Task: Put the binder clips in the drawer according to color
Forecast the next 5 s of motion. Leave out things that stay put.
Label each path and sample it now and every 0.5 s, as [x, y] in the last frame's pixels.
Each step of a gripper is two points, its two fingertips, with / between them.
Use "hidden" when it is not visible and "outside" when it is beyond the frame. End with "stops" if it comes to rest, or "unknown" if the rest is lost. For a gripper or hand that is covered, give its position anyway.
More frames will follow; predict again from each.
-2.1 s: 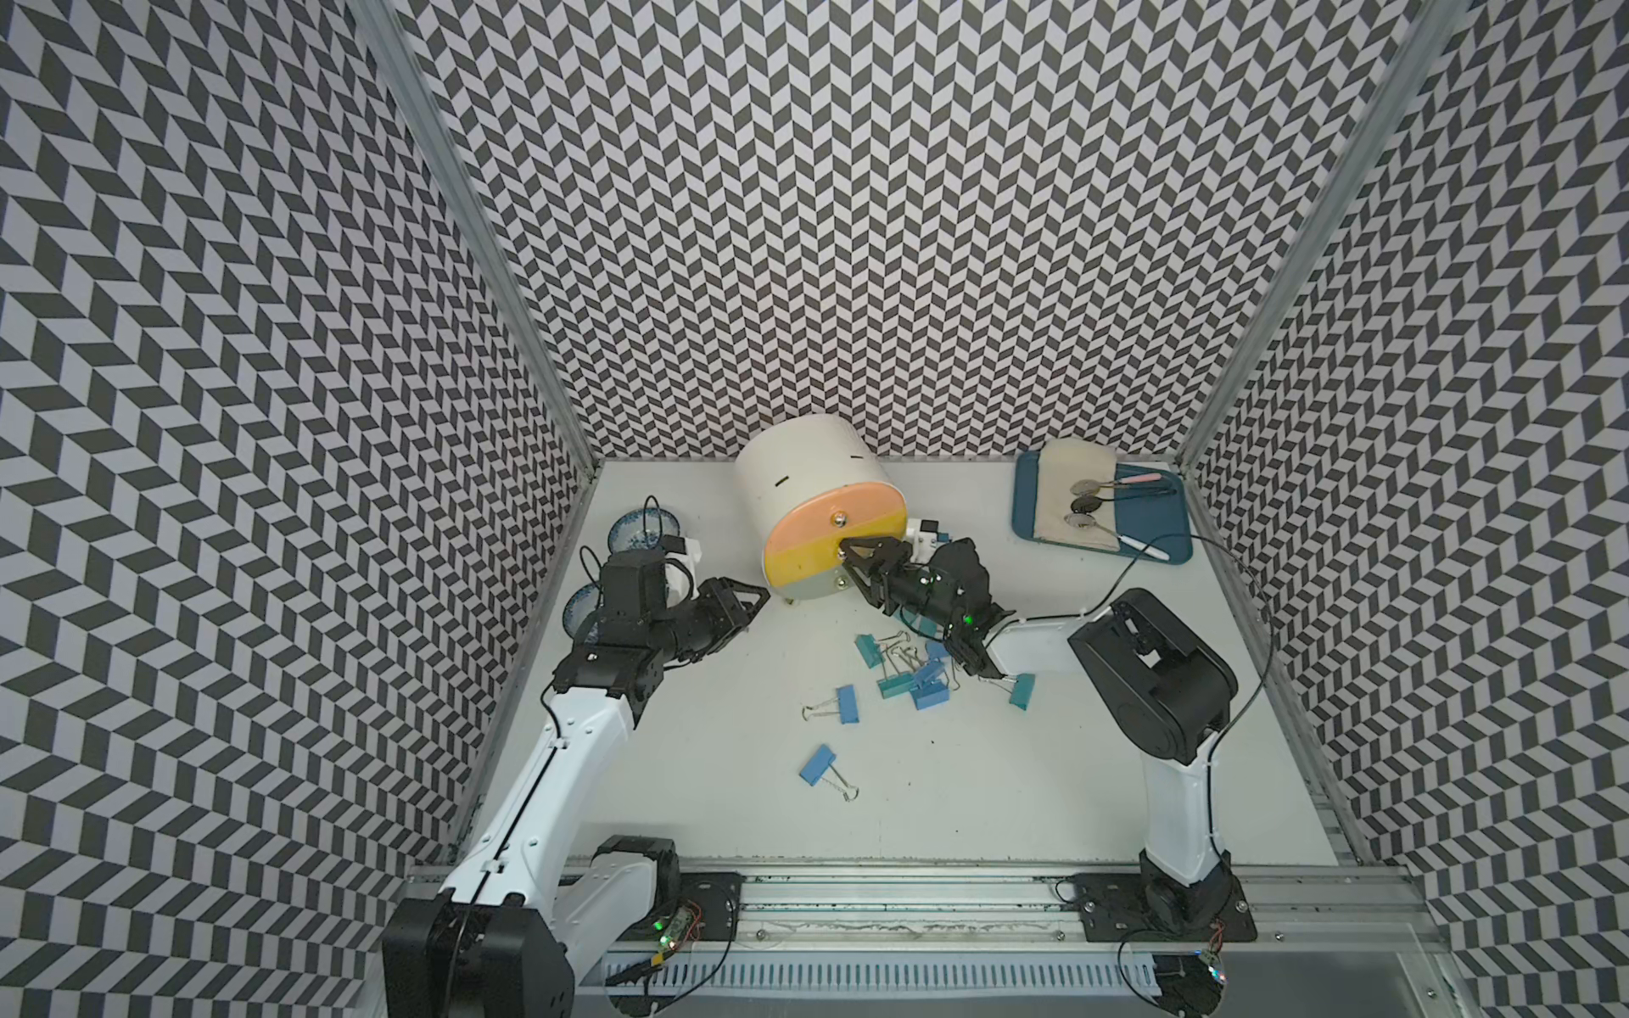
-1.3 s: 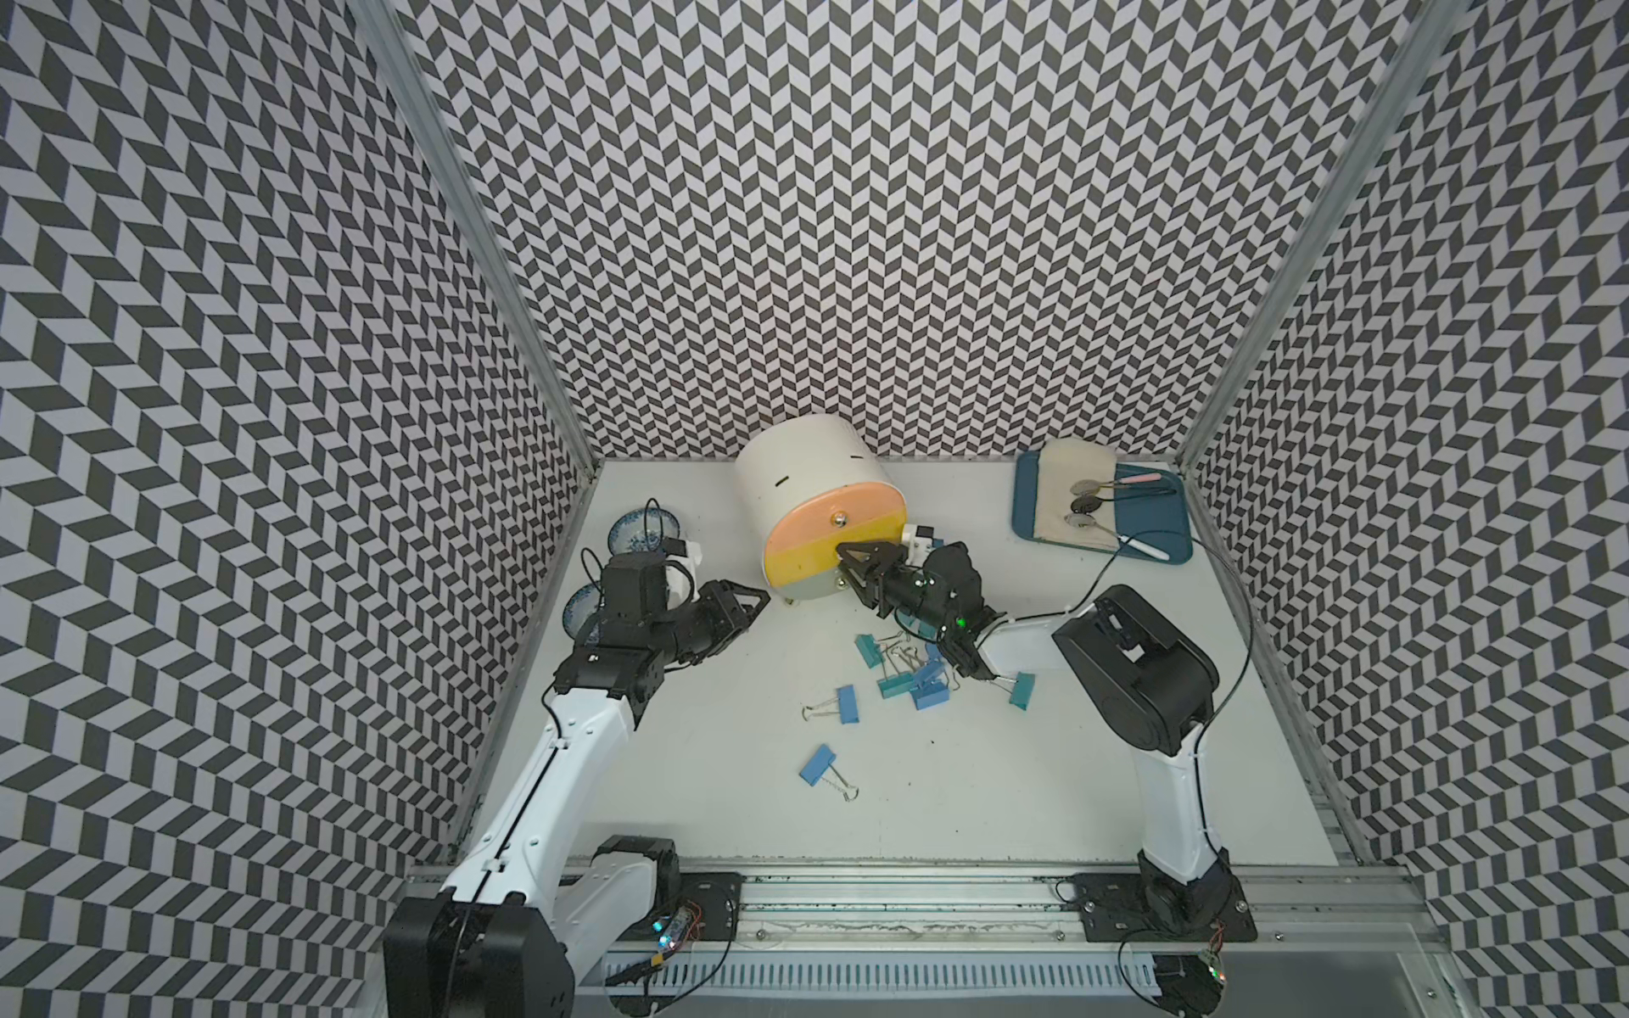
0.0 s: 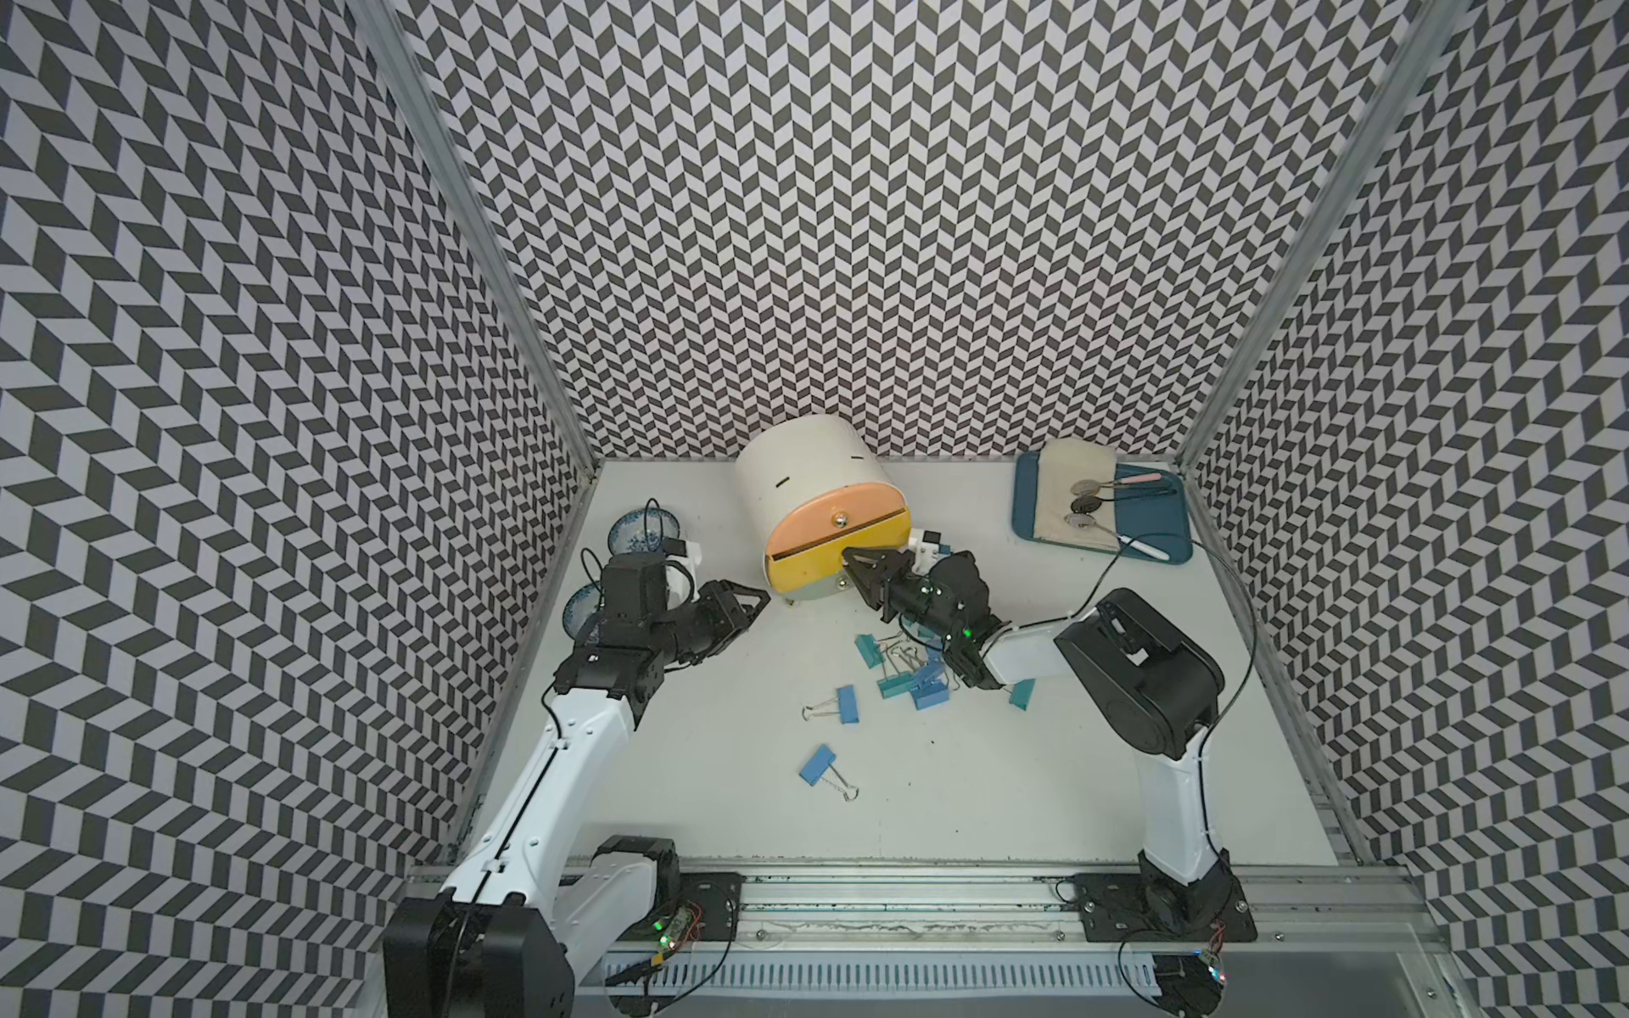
robot's left gripper: [753, 608]/[767, 596] [752, 606]/[766, 594] [751, 604]/[764, 591] [749, 608]/[763, 595] [749, 609]/[762, 596] [747, 627]/[762, 614] [751, 688]/[767, 671] [775, 713]/[793, 695] stops
robot's right gripper: [844, 552]/[844, 563] [851, 570]/[852, 580] [863, 588]/[863, 599] [863, 598]/[863, 608] [866, 592]/[867, 618] [893, 595]/[906, 619] [925, 647]/[962, 651] [921, 700]/[963, 691] [914, 705]/[957, 690] stops

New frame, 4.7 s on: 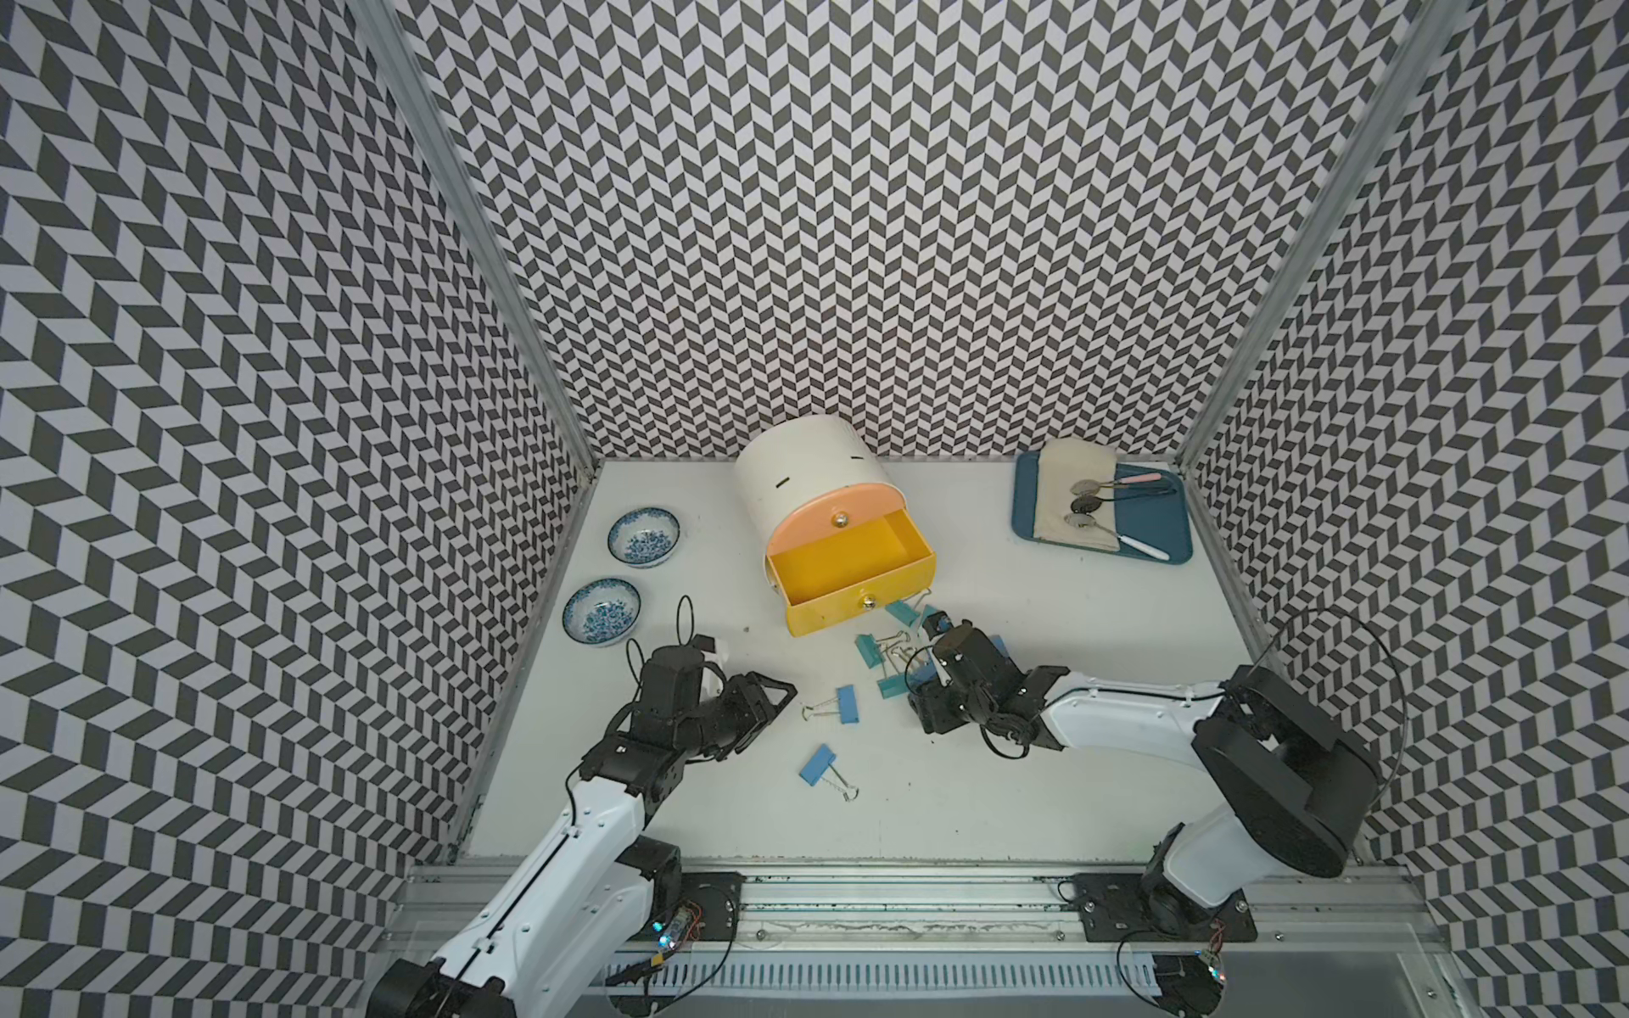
blue binder clip: [921, 672] [916, 672] [928, 679] [949, 675] [943, 613] [928, 559] [907, 551] [893, 553] [883, 562] stops
robot's left gripper: [777, 709]/[795, 690] [777, 704]/[795, 686] [778, 678]/[796, 660] [775, 658]/[793, 641] [775, 606]/[794, 591] [783, 581]/[803, 567] [780, 573]/[800, 557] [776, 571]/[796, 555] [772, 569]/[792, 554] [763, 582]/[783, 567] [754, 642]/[774, 626]
robot's right gripper: [910, 701]/[949, 685] [912, 703]/[942, 690] [921, 706]/[949, 692] [941, 696]/[970, 685] [932, 628]/[964, 619] [914, 559]/[944, 554] [897, 545]/[927, 541] [885, 542]/[920, 538] [882, 531]/[920, 526] [913, 560]/[954, 554] [939, 619]/[980, 613]

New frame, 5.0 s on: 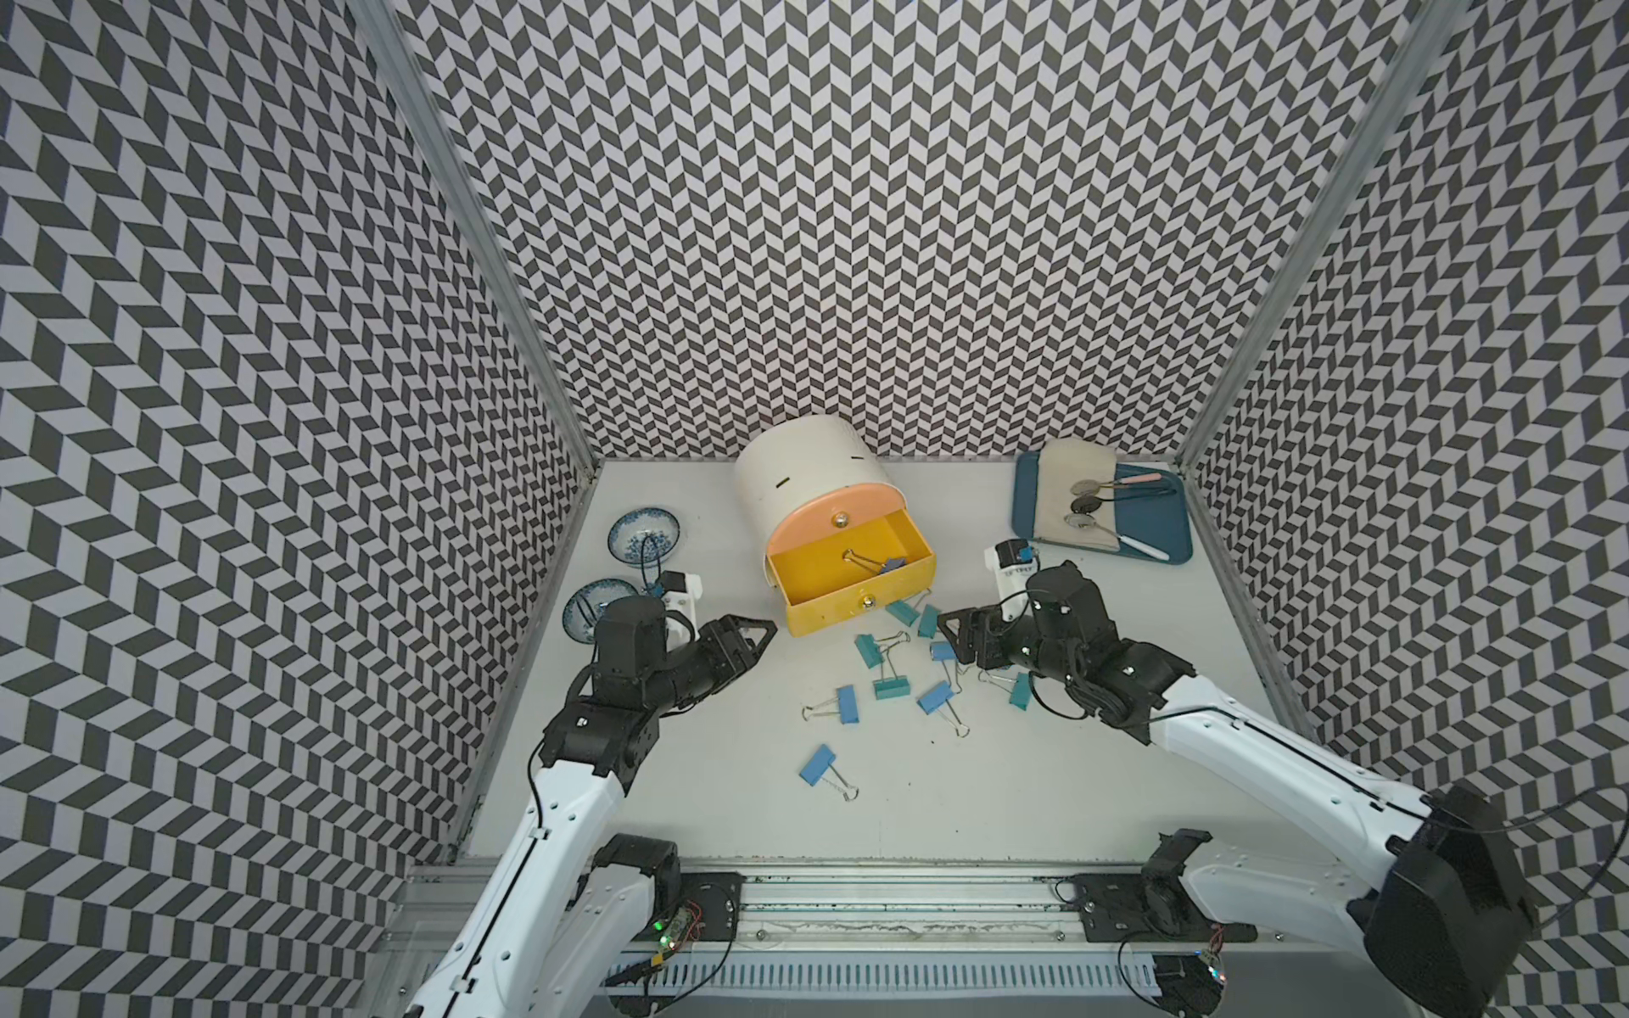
robot's left gripper: [754, 642]/[774, 626] [753, 688]/[772, 671] [754, 694]/[773, 676] [755, 693]/[774, 674] [756, 690]/[774, 671] [756, 689]/[774, 670] [756, 685]/[775, 666] [757, 682]/[775, 663] [756, 681]/[775, 663] [756, 680]/[775, 662] [755, 654]/[773, 637]
robot's right gripper: [939, 619]/[980, 613] [938, 682]/[976, 675] [928, 706]/[965, 699] [918, 727]/[954, 718] [907, 742]/[942, 730] [907, 709]/[948, 697] [904, 699]/[946, 687] [907, 704]/[946, 692] [908, 700]/[943, 689] [913, 698]/[943, 688] [919, 677]/[950, 669]

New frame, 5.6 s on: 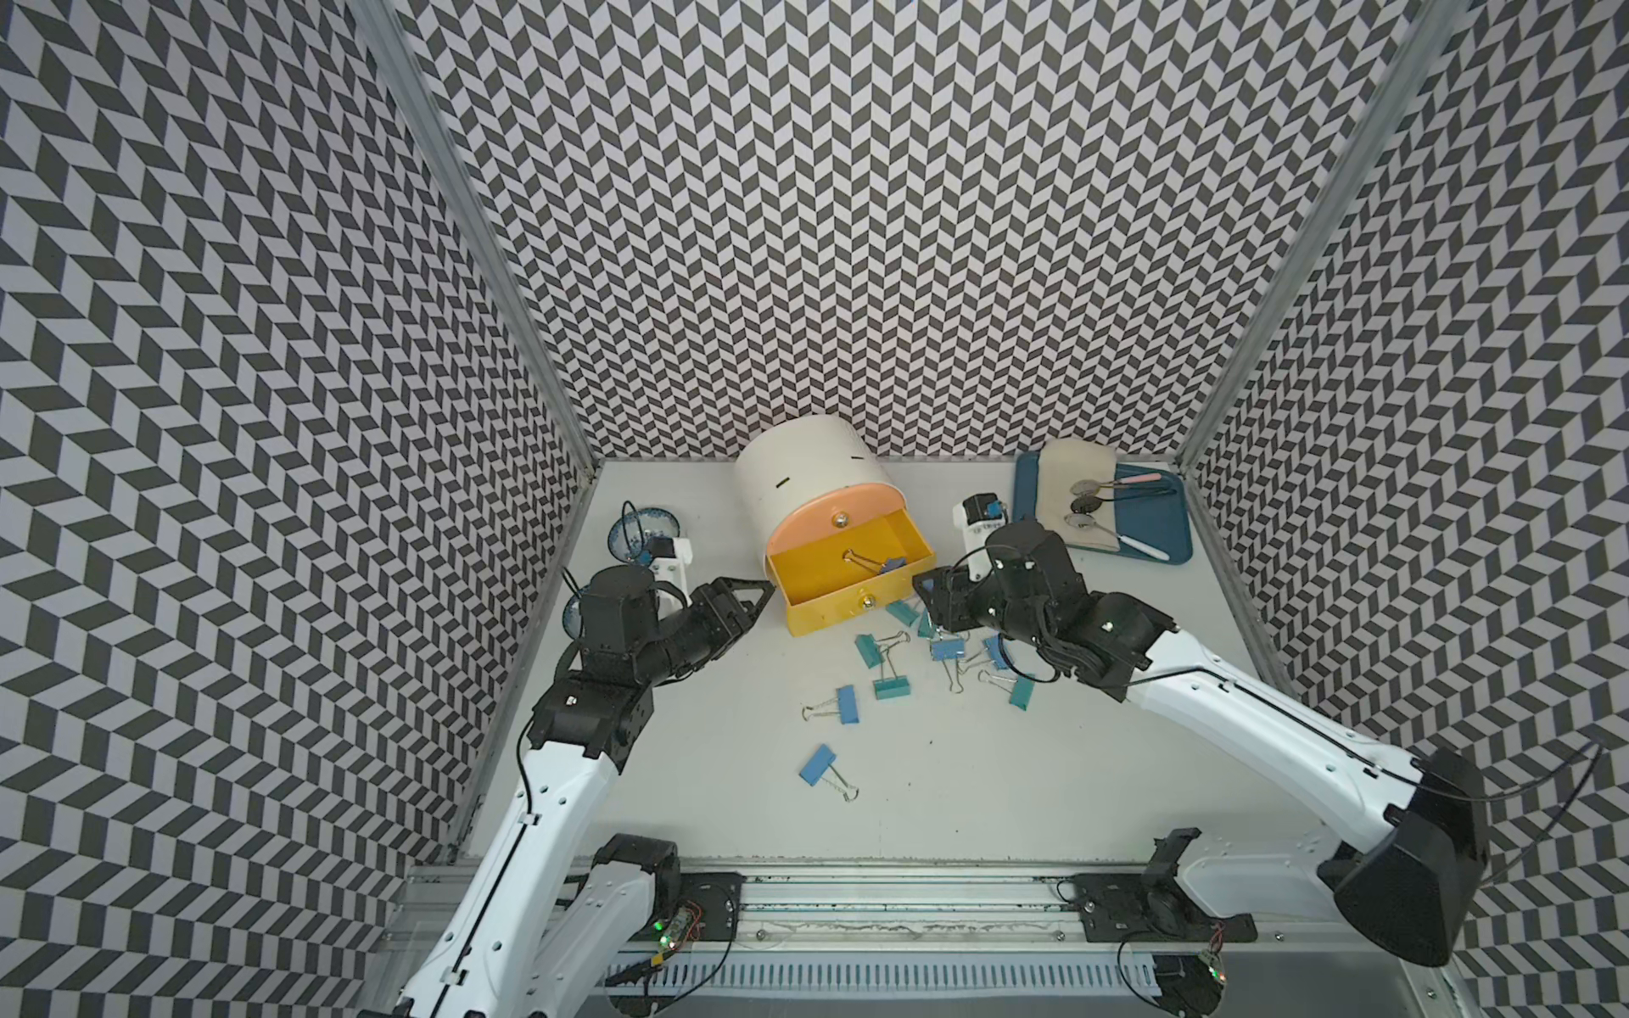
blue binder clip: [926, 601] [890, 552] [851, 544] [830, 554] [816, 575] [802, 578] stops
robot's left gripper: [753, 604]/[772, 587] [760, 573]/[777, 555] [759, 572]/[775, 554] [751, 573]/[767, 554] [745, 574]/[761, 555] [742, 577]/[759, 558] [744, 617]/[761, 598] [750, 690]/[766, 669] [749, 701]/[765, 681] [749, 718]/[765, 697] [749, 716]/[764, 694]
robot's right gripper: [916, 581]/[947, 576] [878, 529]/[907, 527] [832, 528]/[857, 527] [816, 519]/[841, 517] [807, 519]/[840, 512] [807, 516]/[844, 507] [840, 566]/[878, 550] [840, 680]/[872, 653] [822, 762]/[851, 726] [819, 796]/[849, 754] [801, 785]/[830, 741]

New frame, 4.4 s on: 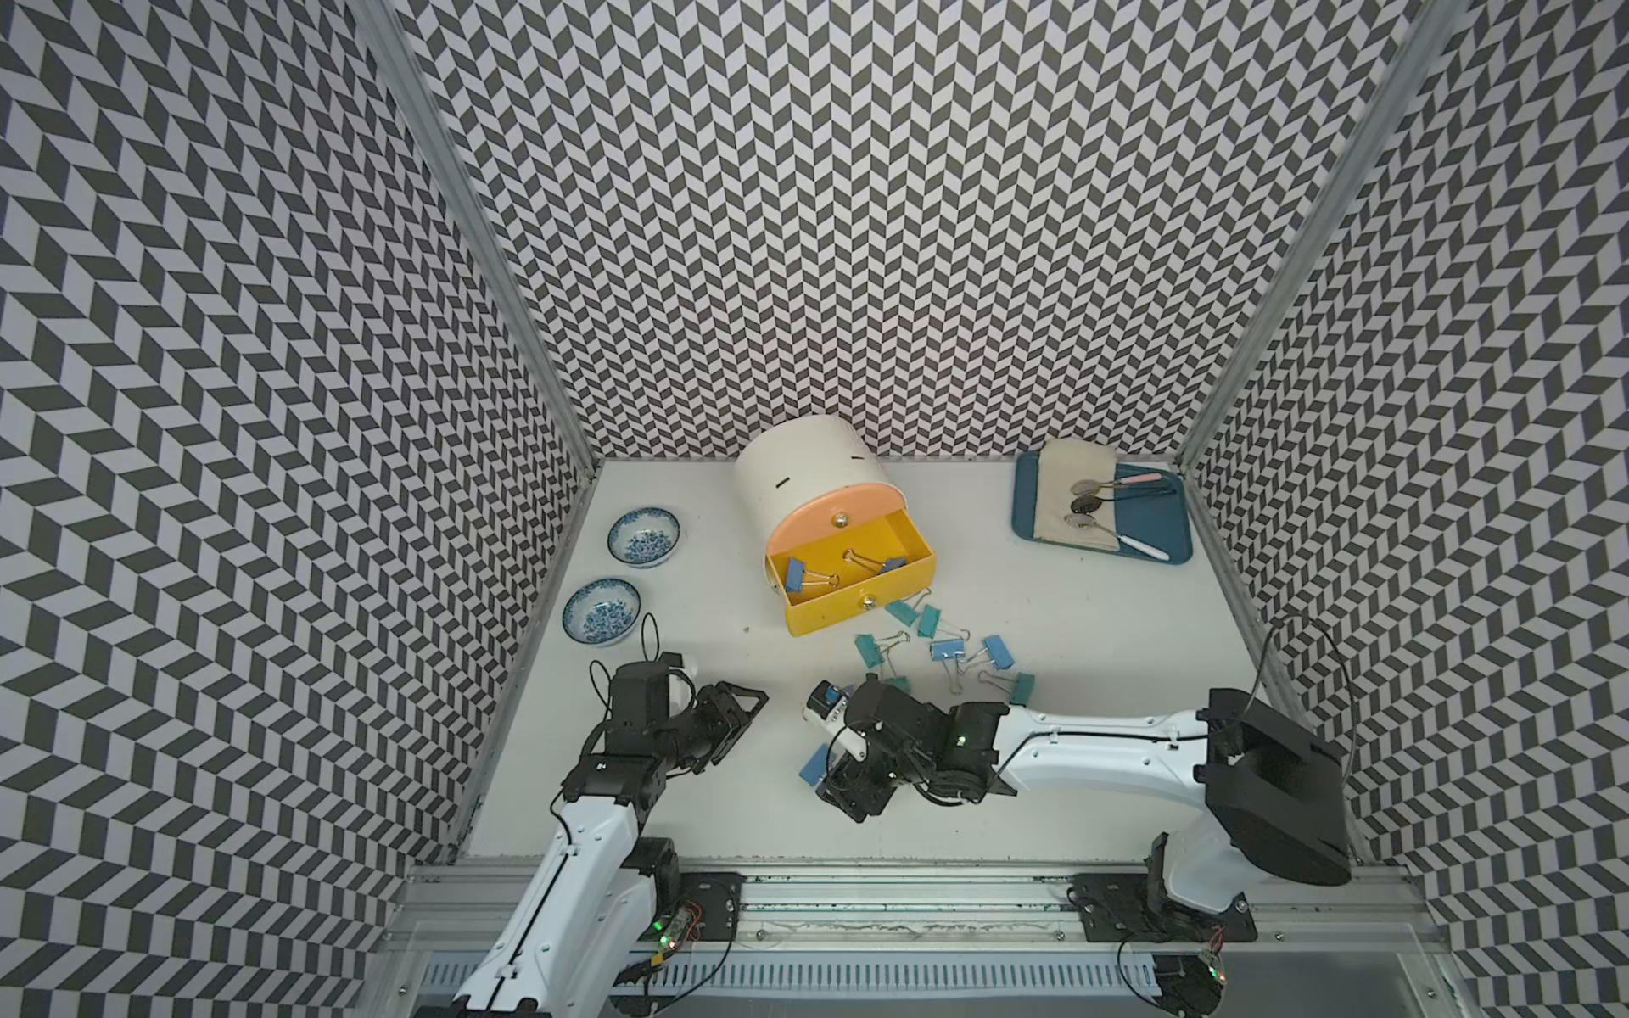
blue binder clip: [822, 769] hidden hidden hidden hidden hidden hidden hidden hidden hidden [916, 527]
robot's left gripper: [749, 718]/[765, 697] [749, 716]/[765, 694] [747, 715]/[763, 693] [748, 715]/[764, 692] [748, 713]/[763, 691] [748, 713]/[763, 690] [747, 702]/[762, 680] [743, 659]/[759, 639] [737, 606]/[752, 586] [742, 589]/[757, 568] [775, 581]/[791, 563]
robot's right gripper: [820, 794]/[849, 753] [805, 789]/[834, 744] [800, 784]/[829, 740] [799, 775]/[827, 735] [797, 784]/[823, 743] [802, 784]/[826, 748] [801, 771]/[823, 740] [795, 740]/[819, 710] [819, 637]/[849, 615] [870, 557]/[900, 547] [899, 509]/[926, 507]

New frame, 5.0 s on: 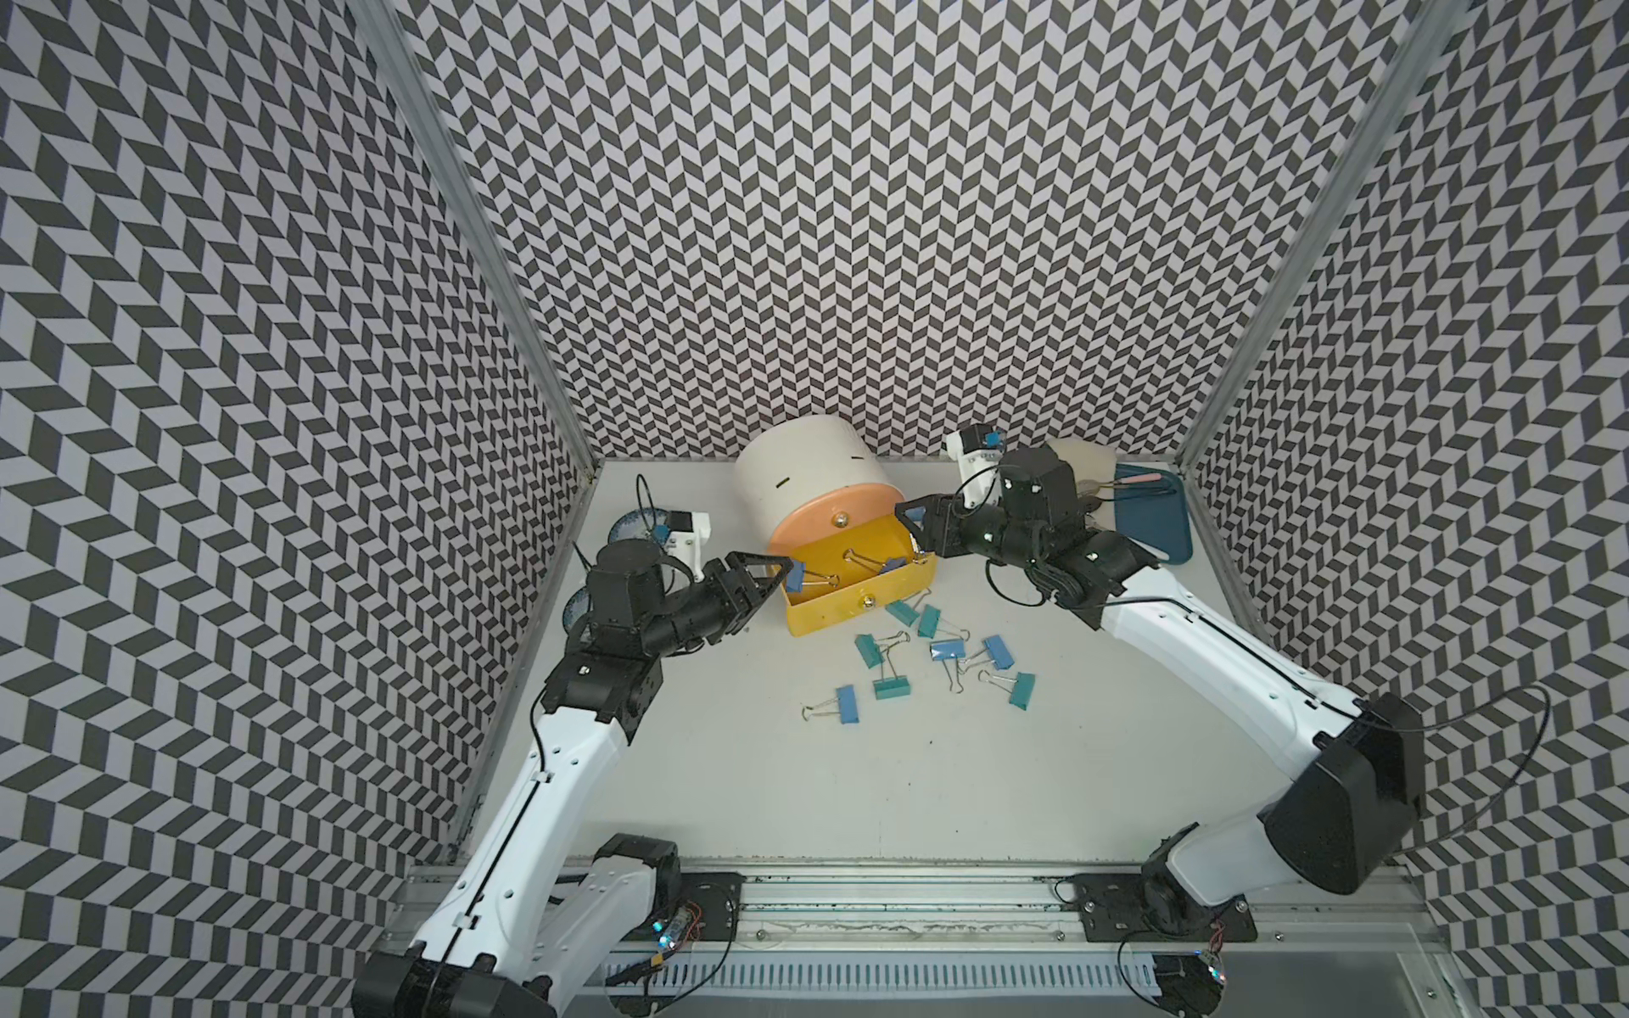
blue binder clip: [916, 527] [906, 522] [899, 519] [859, 545] [833, 558] stops
robot's left gripper: [775, 581]/[791, 563] [816, 583]/[832, 566] [818, 576]/[835, 559] [819, 573]/[835, 556] [815, 559]/[832, 543] [791, 579]/[814, 565] [780, 650]/[802, 635] [780, 673]/[800, 656] stops
robot's right gripper: [899, 509]/[926, 507] [888, 505]/[912, 506] [881, 500]/[906, 502] [876, 500]/[905, 502] [876, 493]/[908, 494] [936, 524]/[969, 525] [976, 586]/[1010, 593] [982, 630]/[1013, 635] [986, 645]/[1013, 649] stops

